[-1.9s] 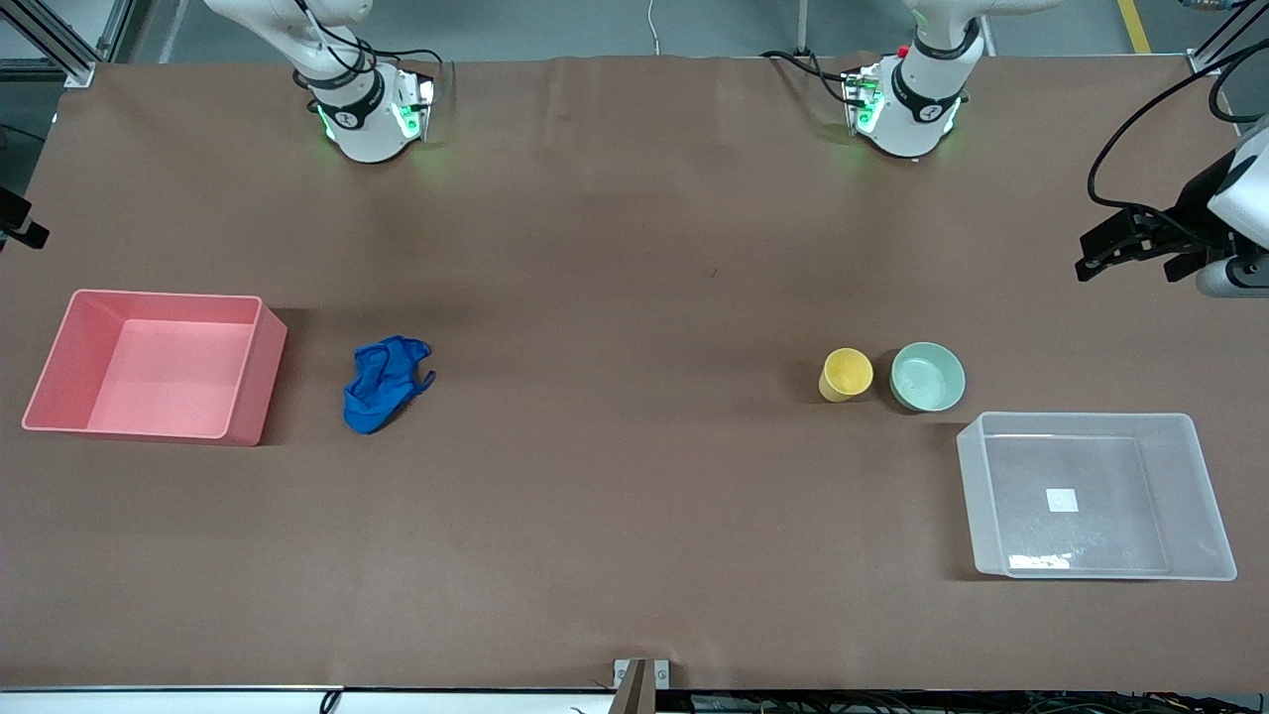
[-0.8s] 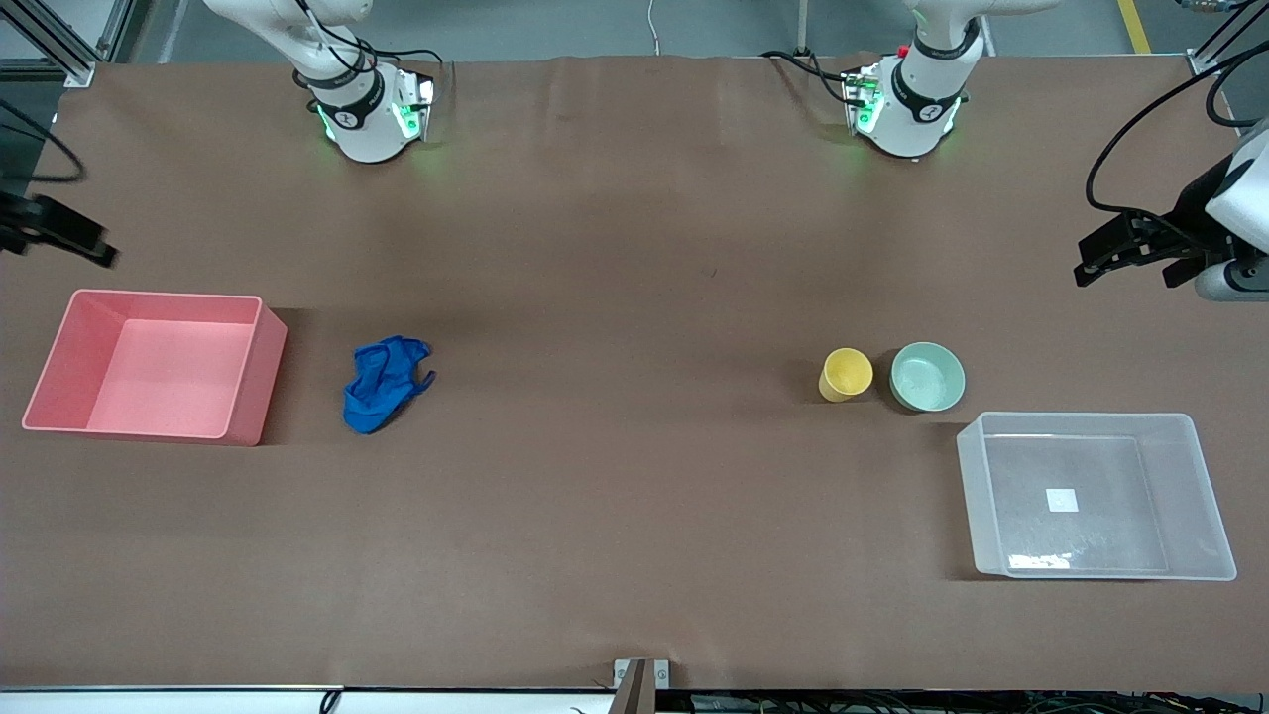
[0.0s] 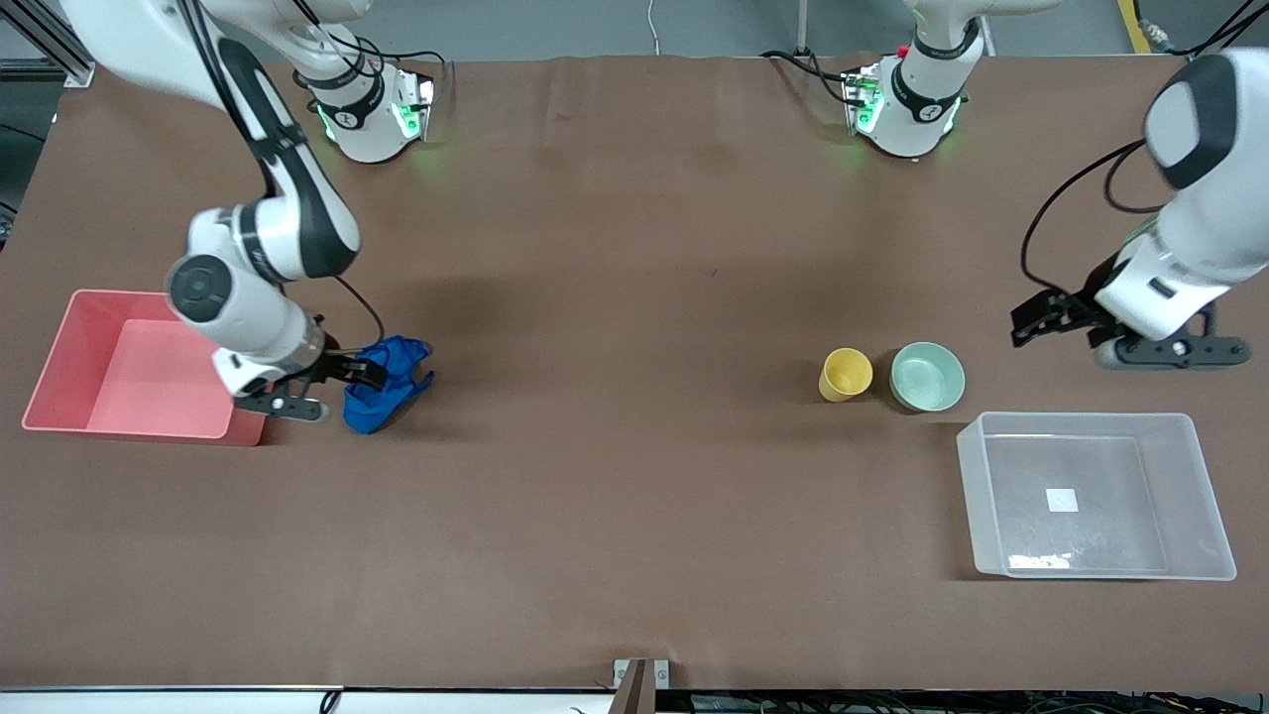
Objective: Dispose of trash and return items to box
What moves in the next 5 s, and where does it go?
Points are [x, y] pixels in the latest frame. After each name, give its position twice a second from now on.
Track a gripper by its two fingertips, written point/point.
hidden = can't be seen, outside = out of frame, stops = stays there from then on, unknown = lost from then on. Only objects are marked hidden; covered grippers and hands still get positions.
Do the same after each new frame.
blue crumpled cloth: [387, 383] [387, 383] [387, 383] [385, 385] [318, 372] [248, 359] [178, 346] [190, 357] [200, 363] stops
mint green bowl: [926, 377] [926, 377] [926, 377] [926, 377] [949, 384] [973, 392] [997, 400] [1047, 472] [1060, 518] [1044, 523] [1045, 529]
robot's left gripper: [1018, 341]/[1088, 341] [964, 369]/[1023, 369] [938, 392]/[991, 392] [922, 393]/[970, 393] [932, 399]/[951, 399] [965, 404]/[967, 404] [1026, 404]/[1028, 404] [1093, 490]/[1096, 491] [1106, 532]/[1108, 532] [1073, 526]/[1078, 527] [1091, 528]/[1139, 532]
robot's right gripper: [325, 377]/[377, 385] [355, 384]/[403, 390] [371, 382]/[402, 387] [380, 385]/[387, 386] [283, 342]/[293, 343] [111, 344]/[121, 343] [168, 348]/[175, 347] [162, 360]/[194, 356] [74, 341]/[135, 349] outside/[66, 264] outside/[53, 229]

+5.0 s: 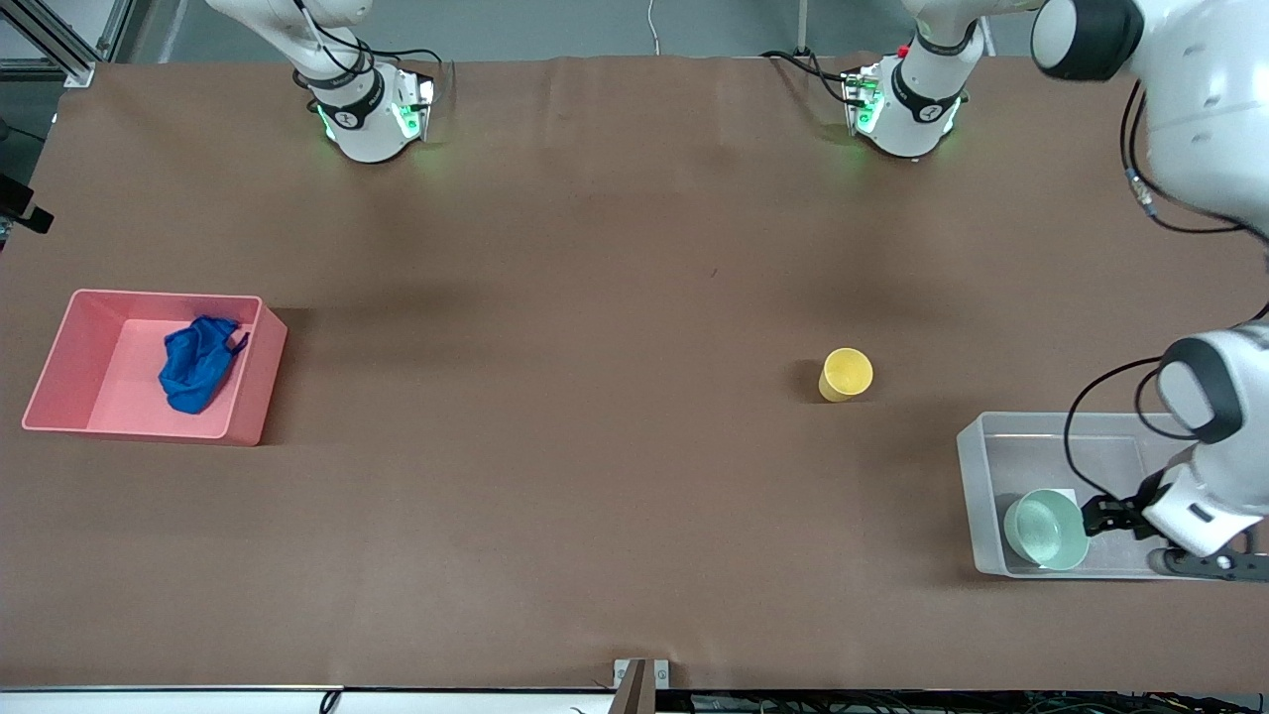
yellow cup: [845, 375] [845, 375] [845, 375] [845, 375] [844, 376] [844, 381] [853, 396] [932, 444] [1030, 492] [1066, 516] [1051, 526]
robot's left gripper: [1089, 530]/[1133, 533] [1004, 440]/[1068, 449] [868, 399]/[921, 404] [842, 384]/[890, 390] [854, 383]/[867, 385] [859, 386]/[861, 386] [869, 404]/[871, 404] [942, 443]/[944, 443] [1067, 506]/[1070, 506] [1087, 527]/[1089, 527] [1070, 536]/[1076, 537]

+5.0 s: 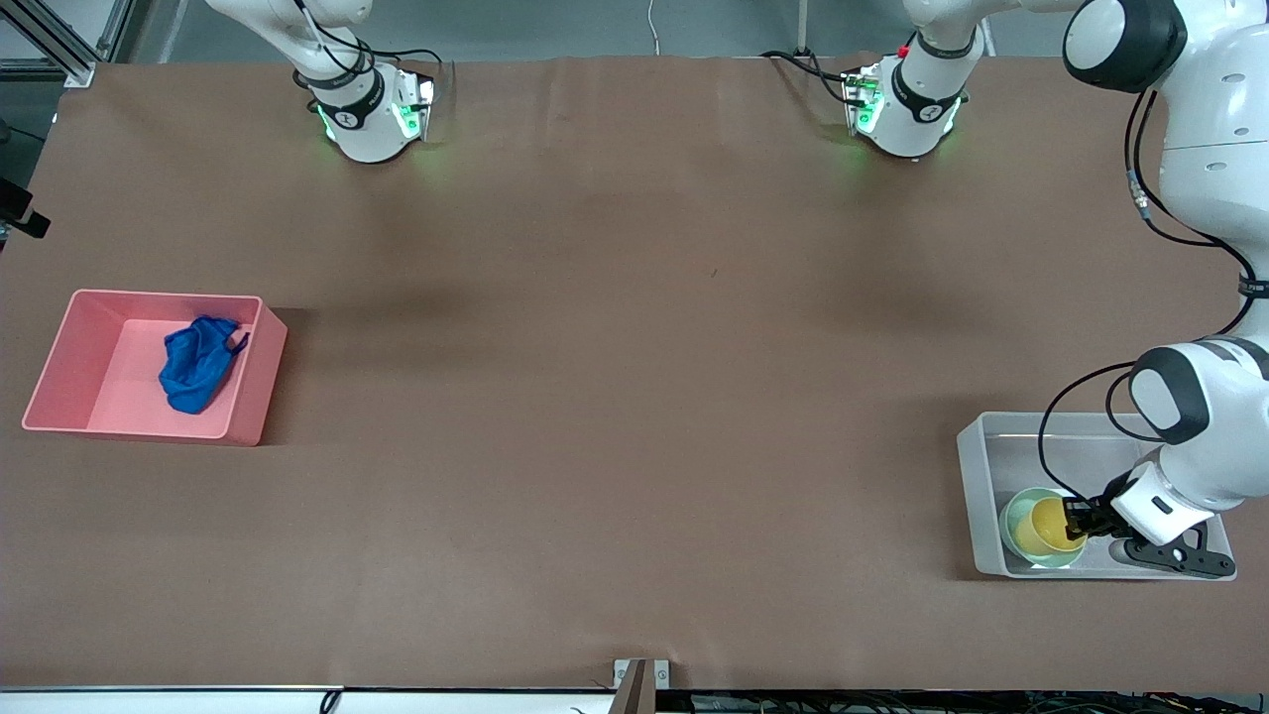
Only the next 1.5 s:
robot's left gripper: [1071, 535]/[1075, 536] [1104, 535]/[1158, 544] [1114, 422]/[1197, 435] [1101, 295]/[1192, 310]

